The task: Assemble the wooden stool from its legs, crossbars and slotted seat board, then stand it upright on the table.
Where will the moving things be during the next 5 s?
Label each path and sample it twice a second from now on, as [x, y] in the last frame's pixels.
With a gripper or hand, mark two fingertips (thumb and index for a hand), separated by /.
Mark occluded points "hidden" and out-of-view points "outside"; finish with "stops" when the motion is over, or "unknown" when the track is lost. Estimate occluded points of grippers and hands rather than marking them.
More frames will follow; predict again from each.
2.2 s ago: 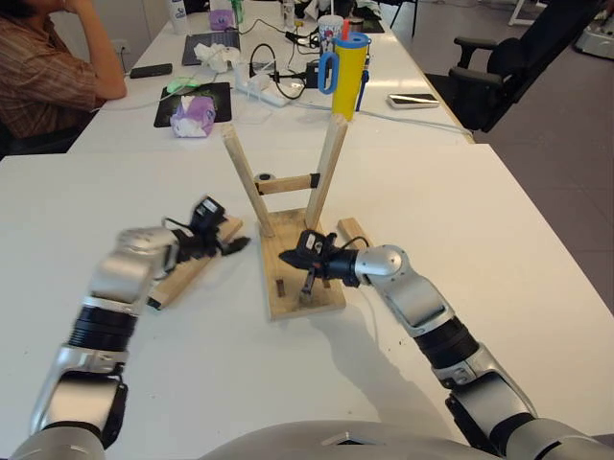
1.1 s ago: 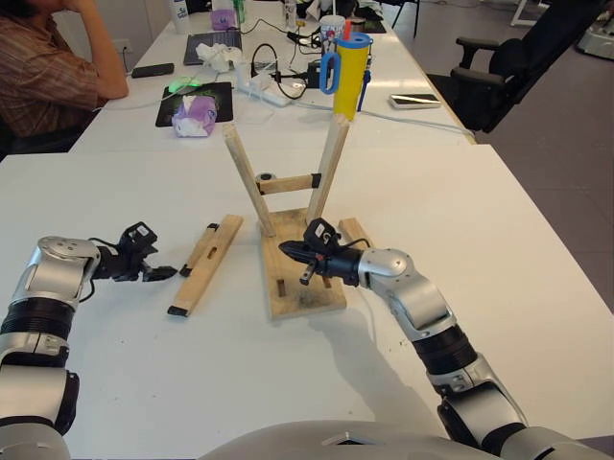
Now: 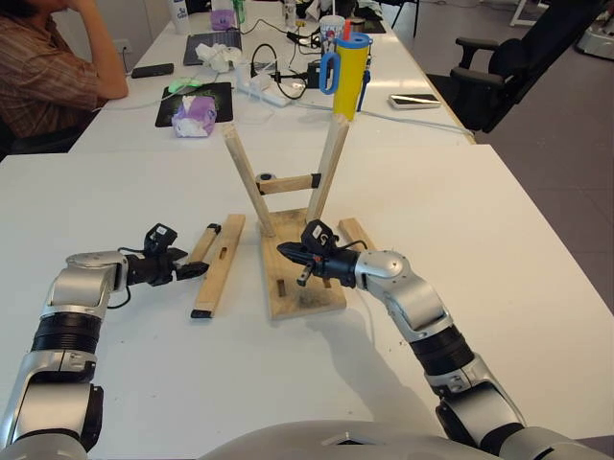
short wooden crossbar: [201, 249] [201, 248] [203, 226] [211, 125] [293, 73] [316, 99] [331, 122] [374, 194] [387, 232] [384, 231] [380, 232]
left gripper: [209, 266]/[189, 253] [207, 261]/[194, 251] [204, 237]/[193, 229] [213, 145]/[197, 136] [290, 104]/[272, 85] [318, 120]/[302, 101] [318, 122]/[295, 98] [293, 120]/[254, 92] [286, 132]/[248, 107] [286, 137]/[249, 111] [288, 143]/[252, 118]
right gripper: [276, 248]/[279, 246] [279, 244]/[282, 242] [289, 227]/[294, 223] [290, 184]/[303, 178] [324, 68]/[336, 66] [340, 53]/[358, 50] [353, 70]/[370, 67] [384, 160]/[399, 155] [394, 202]/[407, 198] [388, 193]/[404, 188] [379, 174]/[401, 166]

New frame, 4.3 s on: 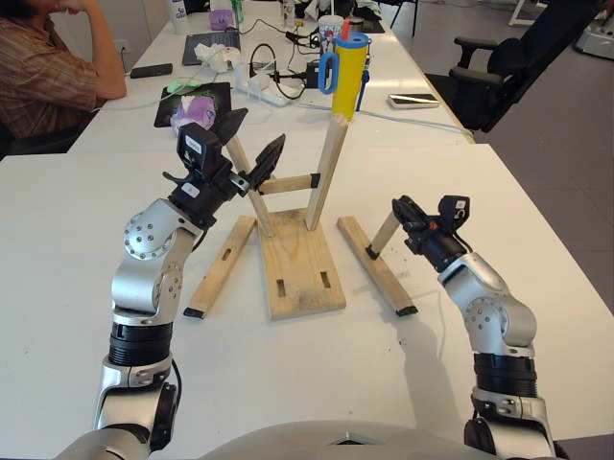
short wooden crossbar: [386, 231] [382, 232] [377, 233] [375, 234] [379, 233] [376, 233] [376, 234] [376, 234] [390, 206] [445, 96] [394, 102]
slotted wooden leg: [376, 264] [375, 264] [374, 263] [373, 263] [374, 263] [374, 263] [374, 263] [372, 261] [376, 233] [392, 128] [326, 143]
left gripper: [285, 134]/[248, 108] [287, 141]/[251, 115] [289, 147]/[254, 122] [293, 160]/[260, 134] [307, 196]/[279, 169] [313, 265]/[296, 232] [299, 312]/[289, 276] [292, 301]/[281, 268] [296, 264]/[279, 232] [291, 198]/[263, 172] [289, 155]/[268, 144]
right gripper: [392, 201]/[405, 196] [382, 182]/[402, 175] [373, 162]/[399, 153] [365, 147]/[396, 136] [367, 148]/[398, 138] [406, 196]/[422, 190] [405, 250]/[420, 241] [379, 270]/[399, 257] [375, 250]/[395, 240] [391, 155]/[416, 154] [348, 183]/[366, 174]

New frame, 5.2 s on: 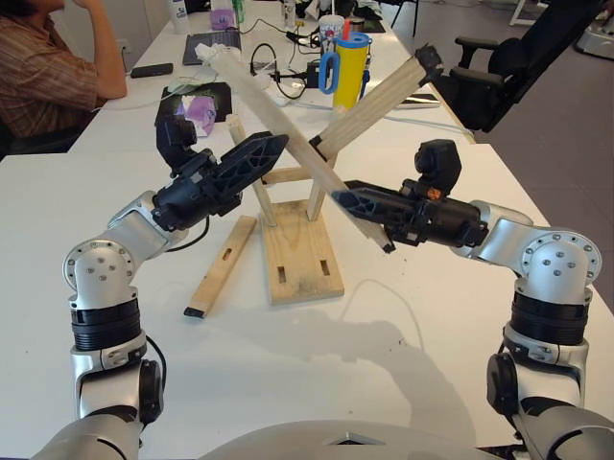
short wooden crossbar: [374, 104] [345, 126] [315, 147] [286, 169] [285, 187] [285, 206] [293, 218] [304, 227] [305, 237] [299, 235] [289, 234]
slotted wooden leg: [299, 149] [279, 165] [260, 182] [240, 199] [240, 211] [240, 223] [247, 227] [255, 229] [254, 236] [247, 234] [239, 232]
left gripper: [288, 138]/[271, 132] [268, 149]/[254, 143] [248, 160]/[238, 153] [228, 171]/[222, 164] [235, 188]/[227, 177] [241, 205]/[233, 190] [252, 216]/[245, 197] [264, 225]/[259, 202] [256, 255]/[242, 233] [234, 277]/[208, 261] [226, 287]/[203, 276]
right gripper: [331, 195]/[345, 182] [328, 224]/[341, 205] [325, 253]/[336, 228] [321, 282]/[331, 251] [318, 291]/[326, 257] [314, 300]/[321, 262] [314, 301]/[321, 264] [314, 301]/[321, 264] [307, 298]/[318, 262] [299, 294]/[314, 261] [290, 292]/[307, 261]

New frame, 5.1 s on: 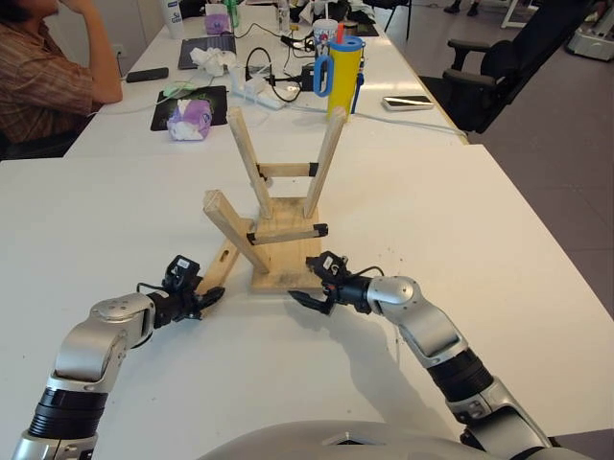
slotted wooden leg: [219, 267] [182, 210] [185, 62] [324, 85] [384, 138] [376, 162] [367, 186] [363, 199] [370, 224] [362, 228] [349, 225]
left gripper: [224, 288]/[203, 278] [186, 237]/[167, 228] [192, 117]/[162, 105] [308, 148]/[283, 126] [332, 231]/[315, 202] [326, 243]/[311, 213] [320, 255]/[307, 225] [301, 193]/[281, 160] [198, 78]/[175, 59] [218, 145]/[195, 123] [273, 259]/[252, 229]
right gripper: [289, 291]/[306, 261] [297, 279]/[316, 250] [352, 240]/[367, 218] [383, 158]/[382, 149] [403, 137]/[384, 147] [395, 149]/[378, 150] [387, 160]/[372, 154] [389, 170]/[379, 163] [384, 207]/[385, 195] [370, 218]/[372, 201] [354, 222]/[354, 200]

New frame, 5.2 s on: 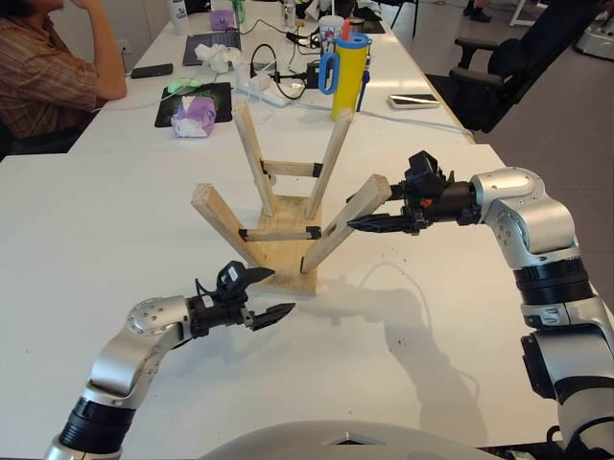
short wooden crossbar: [280, 234] [272, 229] [267, 225] [264, 224] [260, 222] [257, 220] [257, 219] [256, 220] [252, 220] [248, 220] [263, 219]
slotted wooden leg: [344, 223] [330, 218] [316, 213] [308, 211] [305, 212] [301, 213] [300, 214] [300, 214] [296, 214] [293, 214] [309, 209]
slotted wooden leg: [227, 226] [220, 224] [216, 223] [215, 222] [213, 218] [211, 213] [211, 212] [210, 212] [206, 212] [201, 213] [217, 215]
wooden seat board with two fitted legs: [287, 230] [278, 227] [271, 225] [269, 226] [269, 224] [269, 222] [269, 221] [269, 221] [266, 220] [263, 220] [271, 218]
black smartphone: [152, 71] [150, 73] [151, 81] [154, 87] [158, 85] [162, 83] [163, 82] [162, 80] [158, 79] [153, 78] [153, 75]
left gripper: [296, 305]/[275, 272] [293, 303]/[274, 272] [290, 299]/[271, 268] [289, 296]/[270, 267] [290, 291]/[271, 263] [291, 287]/[271, 258] [292, 283]/[272, 255] [293, 280]/[273, 253] [292, 279]/[271, 253] [291, 278]/[269, 254] [269, 255]/[236, 237]
right gripper: [347, 223]/[346, 199] [329, 220]/[328, 196] [313, 213]/[312, 191] [307, 214]/[307, 190] [308, 224]/[310, 195] [310, 234]/[313, 200] [284, 194]/[295, 168] [254, 134]/[273, 120] [280, 121]/[293, 113] [306, 109]/[313, 106] [317, 152]/[323, 149]
hand on the right: [70, 4]/[62, 1] [67, 6]/[60, 1] [68, 12]/[63, 6] [72, 17]/[69, 11] [77, 15]/[74, 9] [82, 12]/[79, 7] [90, 14]/[88, 7] [104, 21]/[102, 15] [124, 43]/[129, 40] [144, 65]/[155, 66] [147, 67]/[160, 68]

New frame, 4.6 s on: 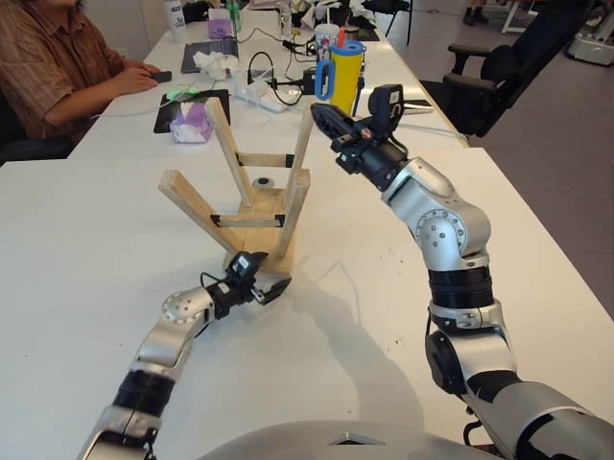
short wooden crossbar: [248, 220] [267, 219] [287, 218] [288, 218] [286, 220] [258, 237] [251, 226] [253, 222] [256, 216] [261, 188] [281, 220]
slotted wooden leg: [293, 214] [313, 207] [333, 201] [333, 201] [333, 204] [301, 241] [265, 257] [260, 259] [265, 246] [273, 180] [287, 197]
slotted wooden leg: [201, 213] [221, 215] [241, 218] [242, 218] [241, 218] [215, 218] [235, 201] [244, 196] [249, 196] [262, 191] [282, 239]
wooden seat board with two fitted legs: [263, 219] [273, 218] [284, 217] [286, 217] [286, 219] [284, 235] [308, 251] [317, 254] [322, 251] [336, 235] [356, 220]
left gripper: [291, 278]/[269, 254] [264, 249]/[228, 233] [237, 220]/[187, 212] [230, 200]/[178, 187] [232, 258]/[200, 233] [248, 287]/[224, 259] [236, 277]/[204, 258] [243, 286]/[210, 267] [254, 292]/[222, 271] [259, 262]/[224, 243] [280, 259]/[246, 237]
right gripper: [311, 106]/[317, 104] [319, 163]/[324, 161] [327, 220]/[332, 217] [342, 190]/[347, 187] [354, 185]/[359, 181] [295, 222]/[297, 218] [291, 257]/[293, 254] [336, 265]/[339, 263] [381, 262]/[385, 259] [398, 234]/[402, 230] [363, 210]/[368, 207]
hand on the left: [146, 71]/[154, 76] [146, 68]/[155, 72] [147, 65]/[155, 69] [144, 65]/[153, 67] [143, 66]/[153, 71] [147, 65]/[156, 71] [159, 59]/[168, 64] [165, 59]/[174, 64] stops
hand on the right: [148, 70]/[160, 71] [147, 66]/[160, 67] [147, 61]/[159, 63] [150, 58]/[166, 60] [158, 58]/[172, 62] [162, 58]/[176, 63] [158, 56]/[170, 62] [160, 56]/[171, 62] [161, 56]/[173, 61] [157, 52]/[167, 57] [158, 50]/[167, 55]

